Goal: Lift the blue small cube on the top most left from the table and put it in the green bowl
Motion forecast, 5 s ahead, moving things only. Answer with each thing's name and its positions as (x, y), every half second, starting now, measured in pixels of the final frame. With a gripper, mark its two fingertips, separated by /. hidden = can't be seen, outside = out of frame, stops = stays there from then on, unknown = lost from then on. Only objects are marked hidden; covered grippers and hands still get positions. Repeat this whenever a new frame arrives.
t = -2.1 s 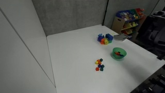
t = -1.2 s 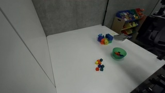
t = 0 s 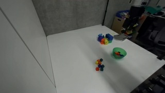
small dark blue cube: (101, 60) (101, 60) (101, 60) (101, 60) (101, 60) (101, 60) (101, 60) (101, 60) (101, 60) (102, 59) (105, 55)
gripper: (130, 31)/(124, 33) (121, 39)/(115, 42) (116, 46)/(111, 49) (112, 52)/(108, 55) (109, 55)/(105, 59) (107, 57)/(103, 61) (106, 57)/(102, 61) (105, 57)/(101, 61) (104, 57)/(101, 61) (104, 58)/(102, 60) (105, 55)/(103, 56)

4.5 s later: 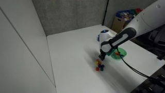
small dark blue cube: (102, 59) (104, 55) (109, 51) (116, 48) (120, 48) (120, 51) (119, 52) stops
gripper: (104, 59)/(102, 60) (104, 55)/(103, 56) (110, 50)/(108, 51) (117, 45)/(116, 46) (123, 48)/(121, 49) (122, 51)/(120, 51) (121, 52)/(119, 53) (122, 47)/(116, 49) (126, 40)/(120, 43) (133, 33)/(127, 35) (140, 28)/(133, 31)

